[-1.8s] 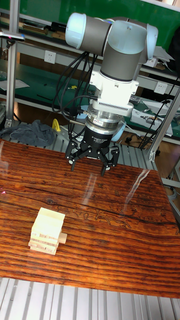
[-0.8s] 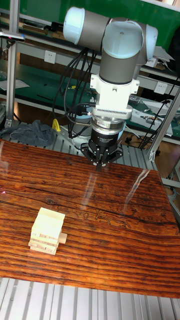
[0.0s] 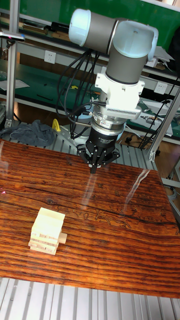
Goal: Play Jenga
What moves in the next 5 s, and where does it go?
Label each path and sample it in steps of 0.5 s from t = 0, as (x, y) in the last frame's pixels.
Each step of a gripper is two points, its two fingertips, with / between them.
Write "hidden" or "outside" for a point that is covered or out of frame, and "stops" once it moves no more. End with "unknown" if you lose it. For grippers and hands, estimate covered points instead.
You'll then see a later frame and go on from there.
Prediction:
black two-finger gripper: (92, 173)/(94, 174) (92, 172)/(94, 173) (93, 177)/(95, 177) (93, 181)/(95, 181) (88, 192)/(90, 192) (84, 205)/(85, 204) (80, 216)/(82, 204) (80, 224)/(83, 208) (80, 228)/(83, 209) (76, 225)/(79, 207) (68, 219)/(72, 202)

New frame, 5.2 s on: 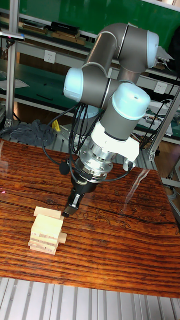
black two-finger gripper: (65, 217)/(69, 200) (69, 222)/(74, 205) (74, 229)/(80, 210) (74, 235)/(79, 216) (72, 239)/(76, 220) (68, 240)/(71, 222) (66, 242)/(69, 224) (65, 243)/(68, 225) stops

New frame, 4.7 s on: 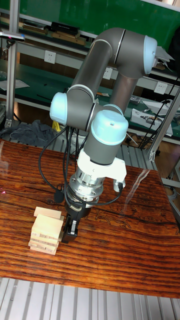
black two-finger gripper: (65, 243)/(68, 225) (64, 243)/(68, 225) (64, 243)/(67, 225) (64, 243)/(67, 226) (64, 243)/(67, 226) (64, 243)/(67, 227) (64, 243)/(67, 227) (64, 243)/(67, 227) (63, 244)/(66, 228) (61, 245)/(64, 229) (62, 246)/(65, 229)

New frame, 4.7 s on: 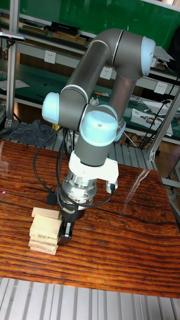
black two-finger gripper: (61, 245)/(64, 229) (63, 246)/(66, 229) (65, 247)/(69, 229) (67, 248)/(71, 230) (71, 248)/(75, 230) (73, 248)/(78, 230) (74, 249)/(79, 232) (75, 250)/(81, 233) (74, 250)/(80, 233) (72, 250)/(78, 233) (70, 250)/(77, 233)

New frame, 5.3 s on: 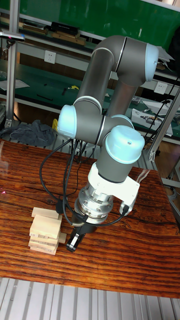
black two-finger gripper: (69, 250)/(77, 233) (70, 252)/(77, 234) (71, 255)/(78, 236) (72, 258)/(79, 238) (75, 258)/(82, 239) (78, 258)/(83, 239) (80, 259)/(84, 240) (79, 257)/(82, 239) (77, 254)/(80, 236) (75, 252)/(78, 234) (73, 249)/(76, 231)

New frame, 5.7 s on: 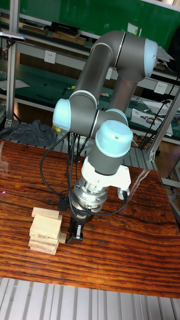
black two-finger gripper: (70, 244)/(73, 227) (70, 247)/(72, 229) (69, 248)/(72, 230) (68, 247)/(70, 229) (67, 247)/(69, 229) (66, 246)/(68, 228) (65, 246)/(67, 228) stops

